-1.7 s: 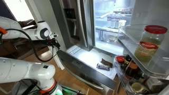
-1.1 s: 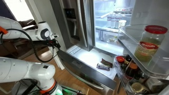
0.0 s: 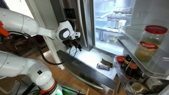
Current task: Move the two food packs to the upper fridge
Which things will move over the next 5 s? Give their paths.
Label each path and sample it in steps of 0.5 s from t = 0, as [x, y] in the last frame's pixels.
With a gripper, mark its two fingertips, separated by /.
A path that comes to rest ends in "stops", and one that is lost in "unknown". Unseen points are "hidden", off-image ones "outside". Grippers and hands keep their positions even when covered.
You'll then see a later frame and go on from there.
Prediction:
gripper: [81, 51]/[77, 48] [88, 53]/[84, 49] [88, 53]/[85, 49] [96, 55]/[94, 51] [100, 61]/[98, 58] [101, 64]/[99, 60] [101, 65]/[99, 60] [102, 67]/[99, 62] [102, 67]/[100, 62] [104, 67]/[101, 62] [104, 66]/[103, 64]

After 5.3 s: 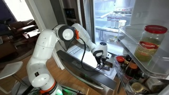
purple and white food pack: [103, 67] [103, 66] [102, 60] [100, 54] [101, 49] [104, 46] [106, 45] [107, 45] stops
gripper: [104, 66]/[103, 65] [103, 64]/[103, 64] [103, 59]/[103, 59] [101, 53]/[101, 53] [101, 47]/[101, 47] [104, 44]/[104, 44] [107, 42]/[107, 42] [110, 44]/[109, 41] [110, 52]/[110, 47] [105, 59]/[105, 53] [105, 64]/[104, 59]

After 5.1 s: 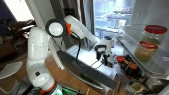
gripper: [105, 65]/[105, 60] [104, 68]/[103, 62] [105, 67]/[104, 61] [105, 66]/[105, 60] [106, 66]/[106, 60] [106, 64]/[106, 62] [106, 63]/[106, 63] [106, 65]/[106, 61] [106, 66]/[105, 62] [105, 64]/[105, 64] [104, 63]/[104, 63]

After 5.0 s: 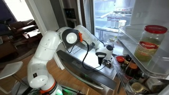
green and brown food pack: [106, 64] [105, 67] [105, 66] [105, 66] [105, 66] [105, 66] [105, 66] [105, 63] [103, 58] [102, 51] [104, 43]
gripper: [104, 63]/[104, 63] [103, 62]/[103, 62] [101, 60]/[101, 58] [103, 64]/[103, 60] [106, 68]/[104, 62] [106, 69]/[105, 64] [107, 68]/[106, 65] [105, 65]/[105, 64] [103, 61]/[103, 60] [103, 52]/[103, 51] [104, 44]/[104, 42]

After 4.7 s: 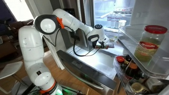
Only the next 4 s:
green and brown food pack: [102, 47] [105, 41] [110, 39] [115, 44] [117, 47] stops
gripper: [103, 48]/[103, 47] [106, 40]/[106, 39] [111, 39]/[111, 38] [114, 40]/[113, 37] [113, 42]/[112, 36] [112, 47]/[111, 41] [110, 52]/[107, 46] [107, 55]/[104, 49] [104, 50]/[100, 44]

